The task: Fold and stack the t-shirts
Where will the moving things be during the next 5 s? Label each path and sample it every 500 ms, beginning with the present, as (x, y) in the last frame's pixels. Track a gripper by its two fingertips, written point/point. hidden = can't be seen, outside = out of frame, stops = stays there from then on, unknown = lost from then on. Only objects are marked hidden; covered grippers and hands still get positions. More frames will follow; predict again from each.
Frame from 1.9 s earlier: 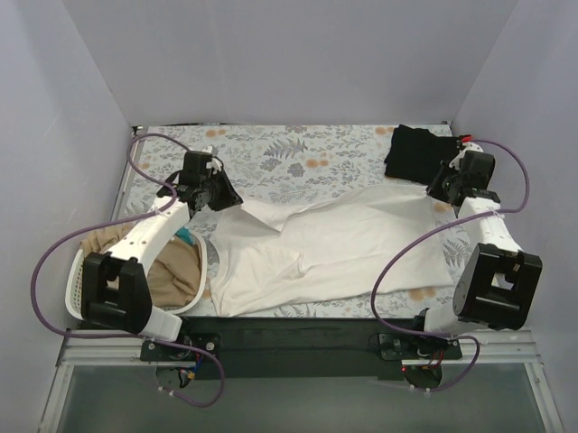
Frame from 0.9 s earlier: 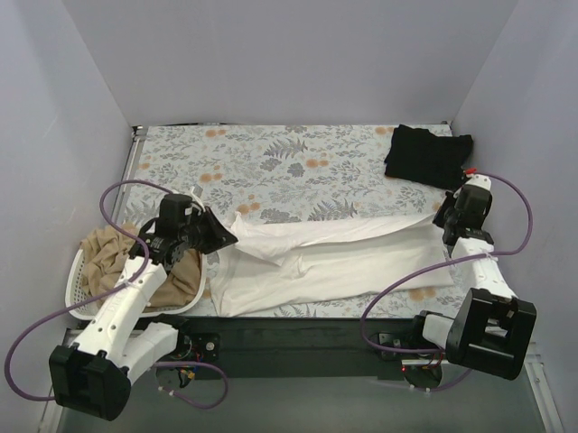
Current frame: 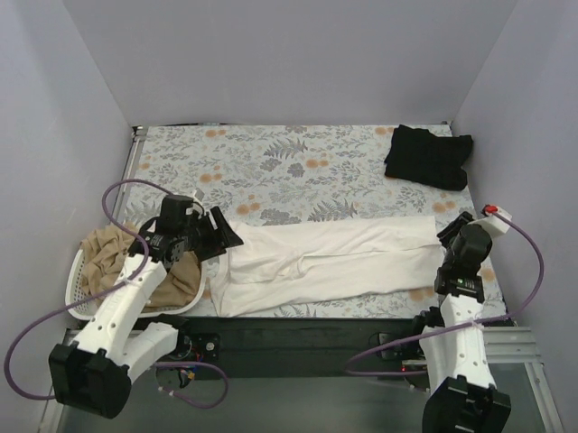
robot's left gripper: (226, 250)/(242, 241) (224, 230)/(242, 221) (224, 229)/(241, 222) (224, 227)/(235, 222) (224, 226)/(234, 222) (223, 226)/(233, 222) (226, 223)/(234, 220) (230, 217)/(232, 216) (231, 216)/(234, 215) (217, 204)/(240, 195) (216, 217)/(241, 209)
robot's right gripper: (452, 223)/(464, 231) (437, 208)/(448, 213) (429, 217)/(437, 221) (426, 209)/(432, 212) (431, 212)/(438, 215) (430, 216)/(433, 217) (434, 217)/(434, 217) (440, 220)/(440, 220) (447, 222)/(447, 222) (457, 199)/(466, 207) (351, 209)/(362, 208)

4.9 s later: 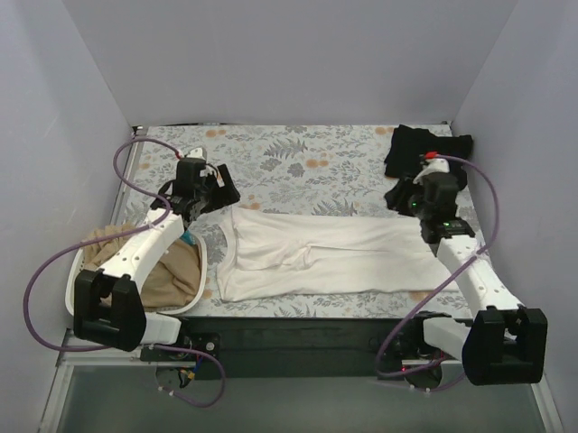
robot's left gripper: (214, 203)/(238, 194) (217, 223)/(242, 215) (218, 224)/(242, 217) (220, 225)/(244, 217) (222, 225)/(246, 219) (223, 226)/(248, 221) (231, 235)/(256, 231) (238, 255)/(256, 251) (237, 265)/(253, 261) (242, 266)/(255, 261) (247, 263)/(249, 263)
robot's right gripper: (387, 194)/(398, 197) (301, 258)/(307, 255) (287, 260)/(293, 257) (288, 264)/(294, 261) (288, 262)/(291, 260) (288, 256)/(288, 256) (291, 255)/(291, 255) (298, 253)/(298, 253) stops

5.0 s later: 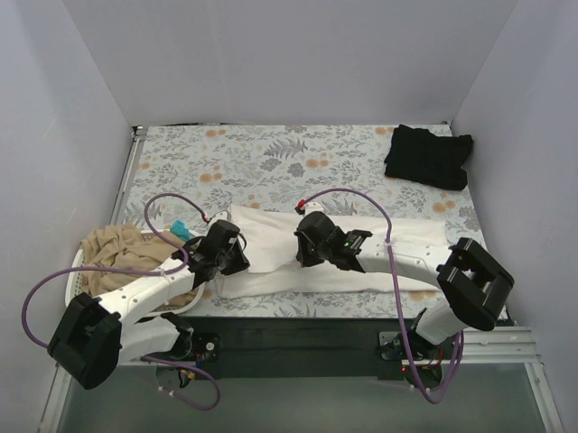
white t-shirt: (331, 254) (331, 254) (331, 254) (331, 254) (330, 251) (328, 242) (326, 233) stops
robot's left gripper: (247, 263)/(249, 263) (245, 269)/(247, 268) (233, 277)/(251, 269) (239, 261)/(263, 252) (252, 257)/(275, 248) (253, 223)/(277, 216) (246, 199)/(270, 194) (248, 206)/(272, 198) (254, 210)/(277, 203) (263, 188)/(286, 183) (266, 179)/(288, 177)
robot's right gripper: (298, 257)/(298, 257) (303, 267)/(303, 267) (300, 272)/(312, 269) (331, 239)/(349, 237) (360, 247)/(377, 247) (358, 251)/(374, 251) (357, 253)/(372, 254) (349, 259)/(365, 260) (347, 268)/(362, 269) (333, 281)/(348, 282) (314, 284)/(329, 283)

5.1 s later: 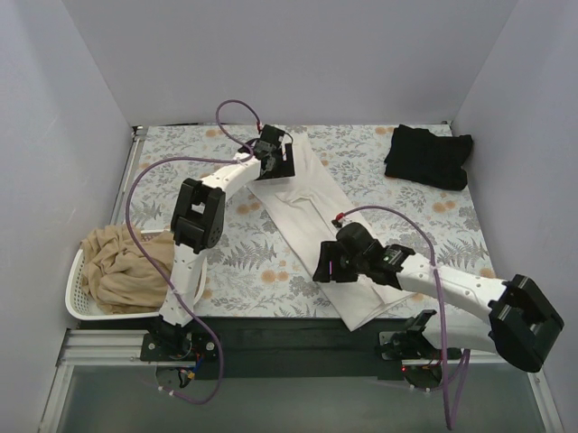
white t-shirt: (324, 229) (324, 229) (326, 229) (319, 234) (310, 228) (302, 222) stops
robot's left gripper: (267, 177)/(290, 175) (277, 183)/(301, 180) (275, 202)/(299, 198) (275, 193)/(298, 192) (273, 181)/(295, 181) (276, 176)/(298, 179) (280, 158)/(303, 160) (259, 176)/(285, 173) (246, 240)/(271, 236) (237, 253)/(262, 247) (237, 261)/(262, 256)
robot's right gripper: (313, 278)/(329, 277) (334, 278)/(351, 279) (331, 287)/(346, 287) (314, 297)/(330, 296) (286, 298)/(302, 296) (266, 296)/(281, 294) (261, 285)/(276, 280) (294, 291)/(309, 287) (295, 304)/(307, 300) (288, 303)/(301, 299) (304, 292)/(317, 289)

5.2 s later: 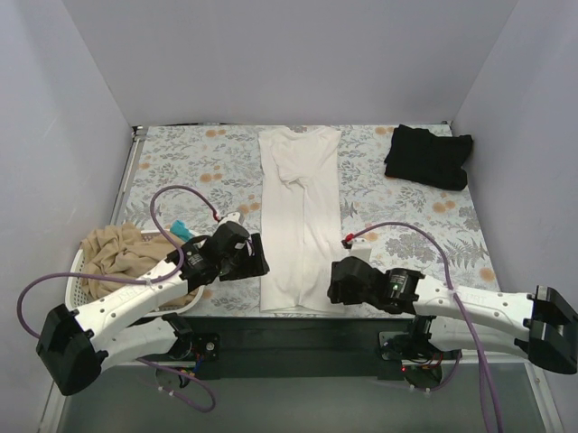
white t-shirt: (301, 221) (301, 221) (301, 221) (301, 221) (302, 221) (302, 222) (302, 223) (303, 223) (303, 220) (303, 209) (303, 199)
robot's left gripper: (242, 272)/(268, 267) (242, 287)/(268, 283) (240, 296)/(267, 292) (243, 306)/(263, 303) (250, 308)/(268, 305) (258, 309)/(269, 307) (265, 311)/(267, 310) (266, 312)/(268, 312) (271, 301)/(273, 301) (273, 274)/(275, 273) (272, 244)/(274, 243)
robot's right gripper: (328, 292)/(341, 291) (338, 306)/(349, 305) (332, 308)/(340, 307) (335, 309)/(337, 309) (337, 310)/(338, 310) (338, 310)/(339, 310) (339, 311)/(339, 311) (345, 311)/(345, 311) (340, 295)/(340, 295) (339, 265)/(339, 265) (341, 237)/(341, 237)

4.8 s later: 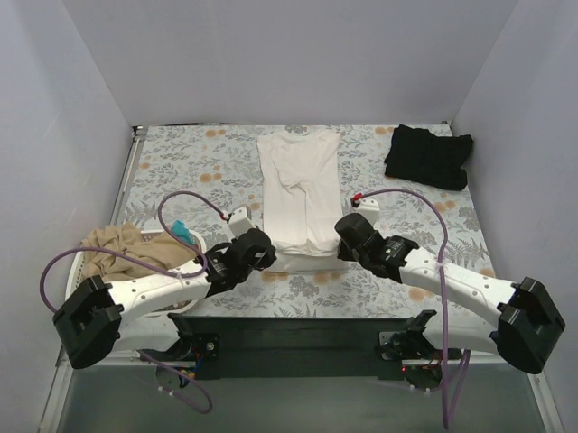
robot's left gripper: (272, 248)/(274, 248) (270, 222)/(272, 221) (269, 212)/(271, 211) (259, 202)/(277, 192) (249, 217)/(268, 208) (249, 238)/(266, 232) (249, 248)/(266, 242) (250, 250)/(268, 244) (256, 248)/(268, 244) (259, 250)/(270, 247) (267, 248)/(269, 248)
robot's right gripper: (341, 245)/(341, 245) (338, 214)/(338, 214) (333, 203)/(333, 203) (321, 190)/(339, 192) (329, 188)/(347, 189) (339, 235)/(354, 237) (336, 242)/(348, 244) (340, 245)/(341, 245) stops

